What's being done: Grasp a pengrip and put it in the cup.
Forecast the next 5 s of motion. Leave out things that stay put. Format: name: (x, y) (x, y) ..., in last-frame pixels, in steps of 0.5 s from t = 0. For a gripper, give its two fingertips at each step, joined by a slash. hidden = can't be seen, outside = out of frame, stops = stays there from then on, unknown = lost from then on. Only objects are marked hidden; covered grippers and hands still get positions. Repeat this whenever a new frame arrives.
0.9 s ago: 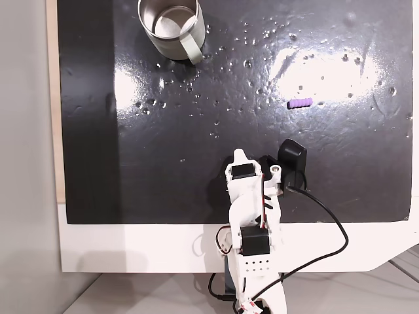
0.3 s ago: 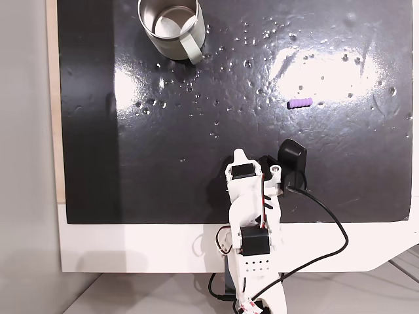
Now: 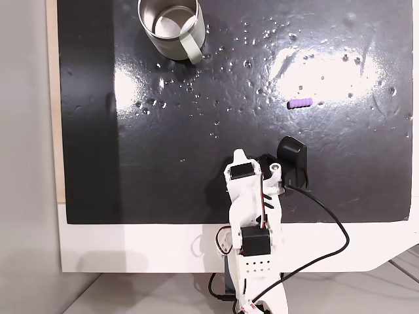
purple pen grip: (300, 103) (300, 103) hidden hidden hidden (301, 107) (295, 104) (271, 63) hidden hidden hidden
gripper: (247, 152)/(247, 152) (268, 131)/(267, 122) (291, 122)/(288, 104) (314, 116)/(312, 99) (314, 113)/(312, 95) (309, 113)/(307, 104) (302, 108)/(302, 107) (279, 60)/(279, 58) (222, 17)/(222, 16) outside outside

